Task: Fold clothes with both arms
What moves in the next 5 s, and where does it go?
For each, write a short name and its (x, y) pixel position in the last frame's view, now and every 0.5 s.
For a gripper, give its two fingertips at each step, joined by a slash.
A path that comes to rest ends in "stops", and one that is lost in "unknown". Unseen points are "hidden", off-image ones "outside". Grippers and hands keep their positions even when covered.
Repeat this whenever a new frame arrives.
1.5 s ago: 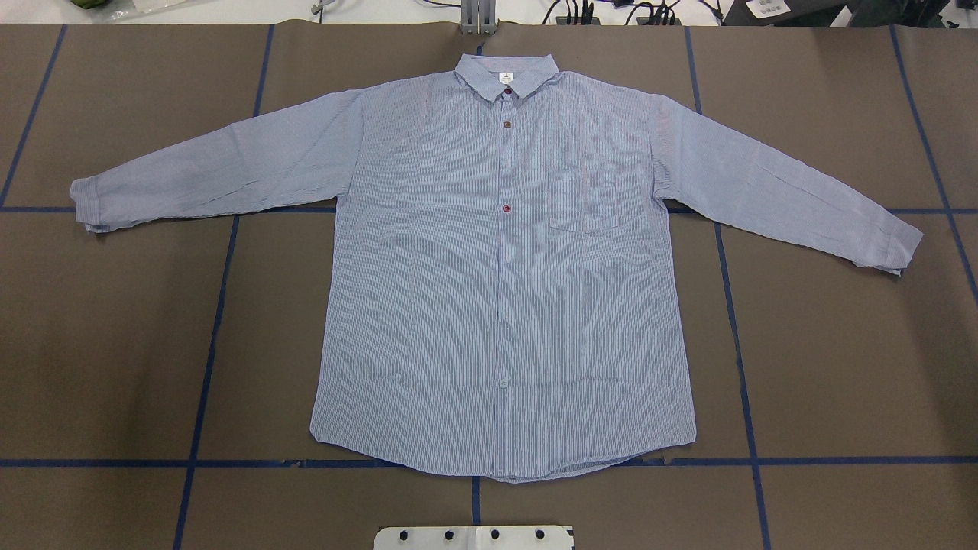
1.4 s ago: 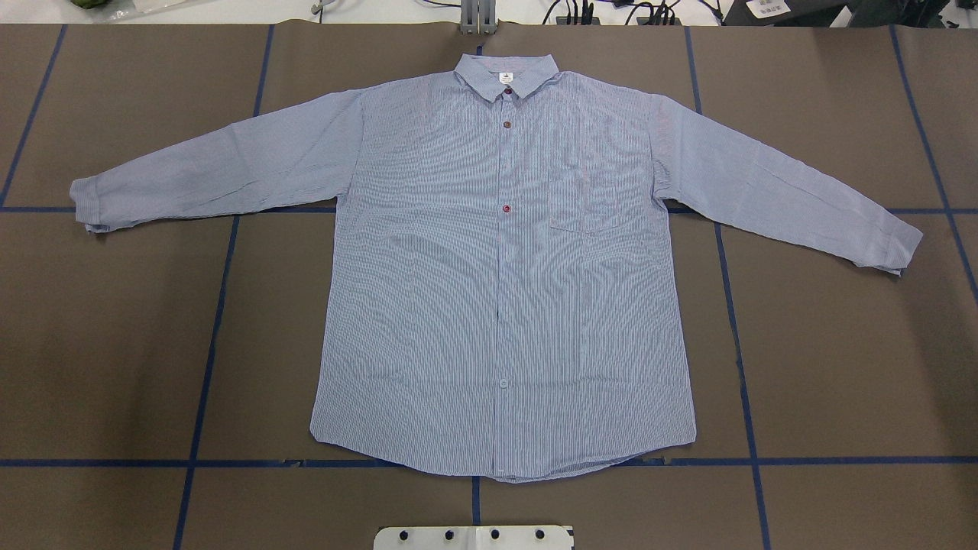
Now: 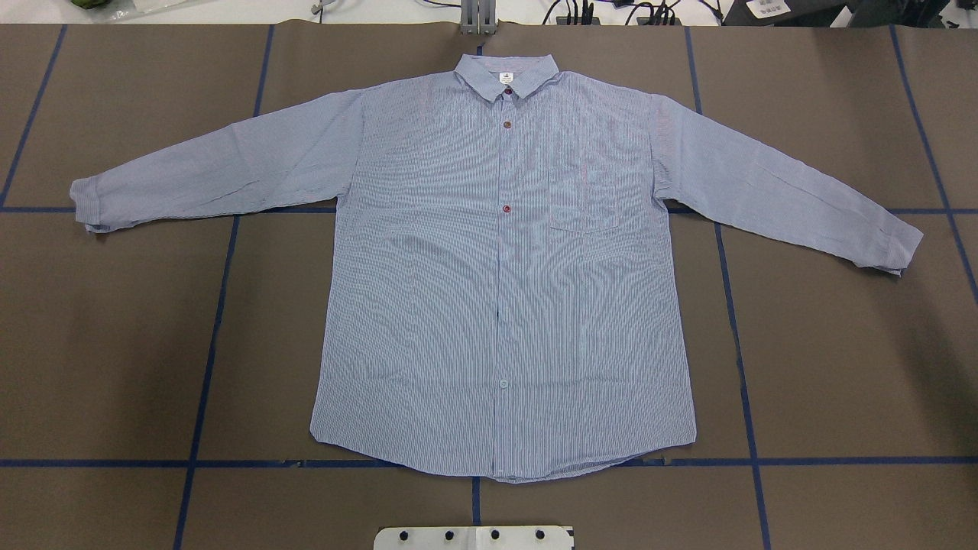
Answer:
robot's right gripper: outside (966, 252)/outside (908, 271)/(959, 273) (883, 258)/(931, 260) (877, 256)/(922, 257) (883, 262)/(925, 265) (890, 266)/(924, 268) (894, 266)/(921, 268) stops

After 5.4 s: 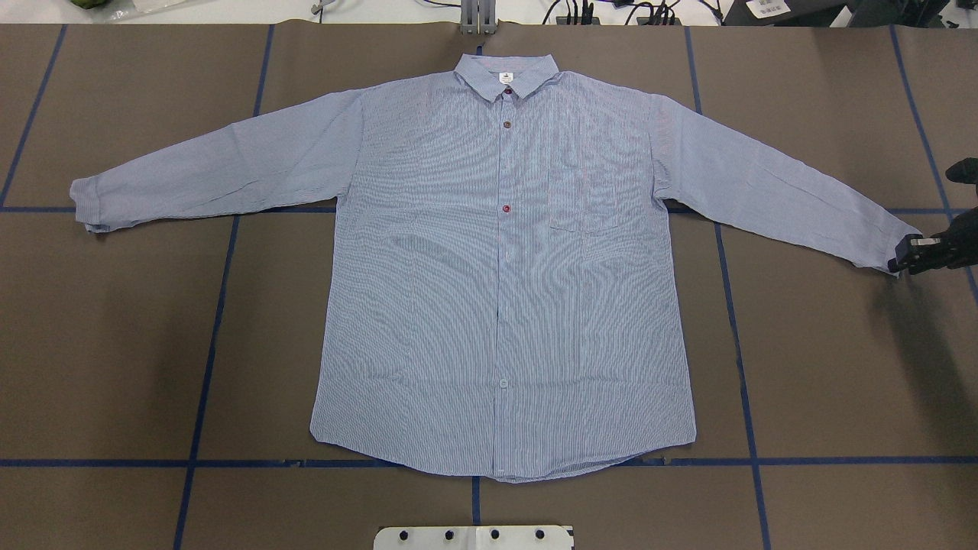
robot's right gripper: (890, 267)/(911, 269) (902, 263)/(909, 263) (898, 264)/(907, 265) (884, 266)/(913, 269) (890, 264)/(914, 267) (894, 265)/(914, 267) (891, 268)/(911, 270) (892, 270)/(909, 271) (909, 258)/(909, 258) (907, 252)/(907, 252) (890, 261)/(910, 262)

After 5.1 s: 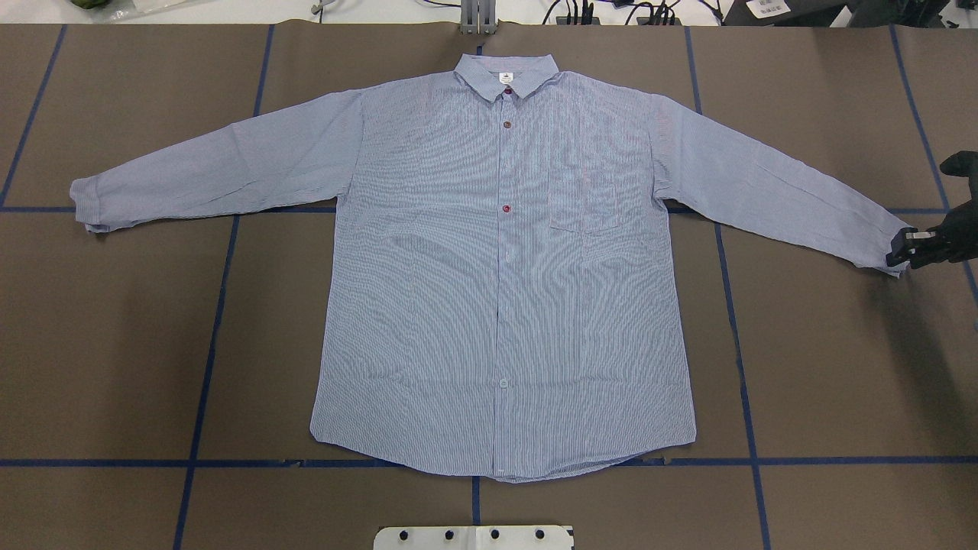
light blue striped shirt: (501, 260) (501, 260) (501, 260) (502, 260) (498, 260) (490, 260) (479, 262) (474, 264) stops
robot's right gripper: (889, 261)/(911, 263) (892, 266)/(913, 268) (896, 268)/(913, 270) (908, 262)/(908, 262) (895, 229)/(896, 229) (796, 146)/(797, 146) (663, 122)/(663, 121) (546, 94)/(547, 94) (510, 120)/(510, 120) (478, 138)/(479, 138) (446, 142)/(446, 142)

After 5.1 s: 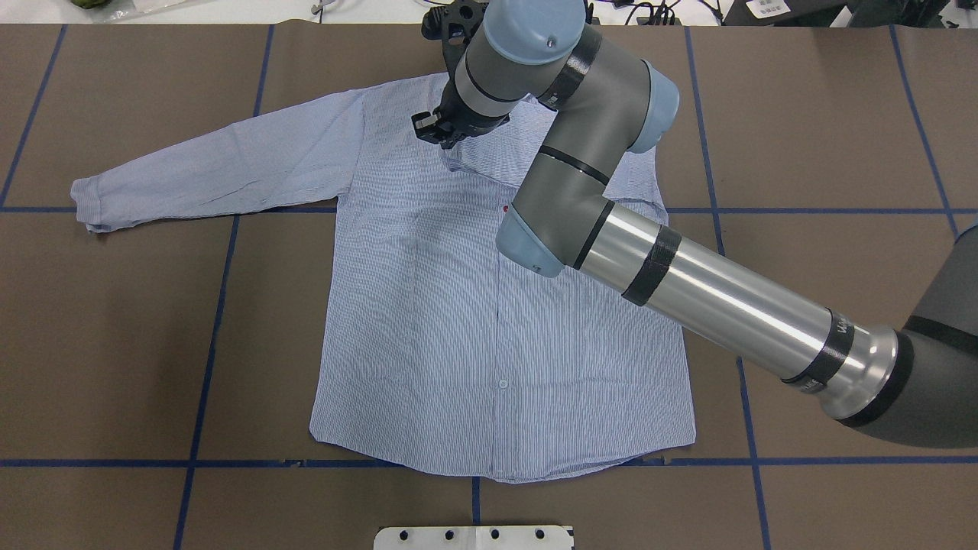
robot's left gripper: outside outside outside outside outside/(20, 171) (28, 193)/(76, 183) (60, 199)/(103, 190) (67, 201)/(101, 193) (69, 202)/(97, 195) (70, 202)/(92, 197) (75, 202)/(88, 198)
robot's right gripper: (445, 143)/(445, 143) (435, 165)/(436, 165) (388, 174)/(412, 168) (370, 176)/(429, 166) (490, 162)/(553, 155) (652, 148)/(719, 134) (745, 141)/(811, 125) (755, 143)/(821, 128) stops

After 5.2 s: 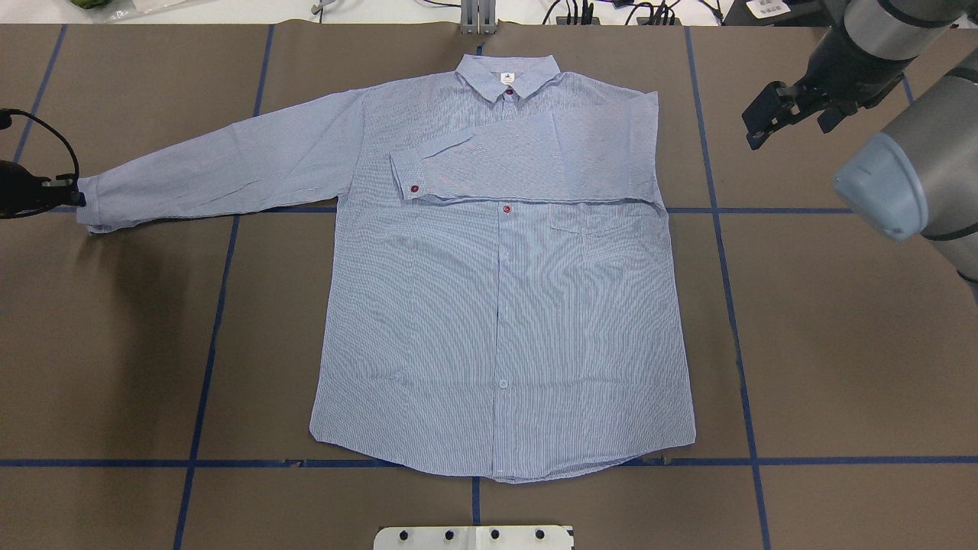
light blue striped shirt: (471, 264) (473, 265) (476, 266) (487, 269) (498, 274) stops
robot's left gripper: (79, 201)/(85, 199) (90, 196)/(90, 195) (134, 153)/(134, 153) (234, 77)/(234, 76) (390, 56)/(390, 56) (453, 66)/(453, 66) (477, 70)/(477, 69) (496, 69)/(496, 69) (506, 69)/(507, 69) (518, 79)/(519, 78) (527, 85)/(527, 85)
robot's right gripper: (753, 144)/(818, 128) (754, 143)/(820, 128) (781, 161)/(847, 145) (846, 176)/(912, 158) (874, 179)/(941, 162) (880, 181)/(946, 163) stops

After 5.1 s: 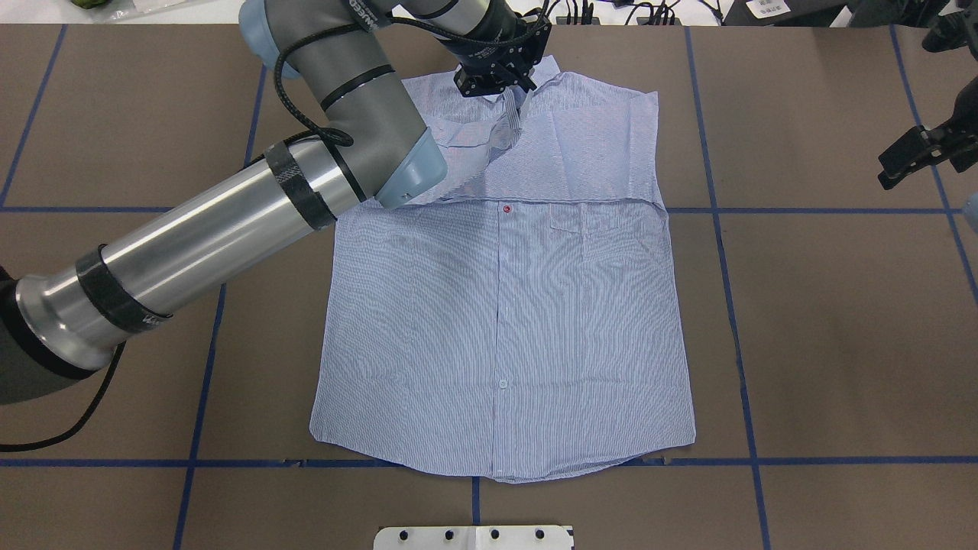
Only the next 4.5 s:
robot's left gripper: (529, 87)/(529, 86) (553, 122)/(554, 122) (580, 156)/(580, 156) (593, 169)/(593, 169) (597, 171)/(598, 170) (560, 192)/(606, 164) (461, 217)/(517, 196) (353, 248)/(414, 236) (333, 256)/(395, 245) (332, 261)/(394, 250)
robot's right gripper: (886, 183)/(952, 167) (886, 183)/(952, 167) (886, 183)/(952, 167) (886, 184)/(953, 168) (885, 184)/(952, 168) (868, 183)/(933, 172) (822, 215)/(886, 213) (752, 331)/(811, 333) (693, 402)/(751, 405) (675, 431)/(733, 432)

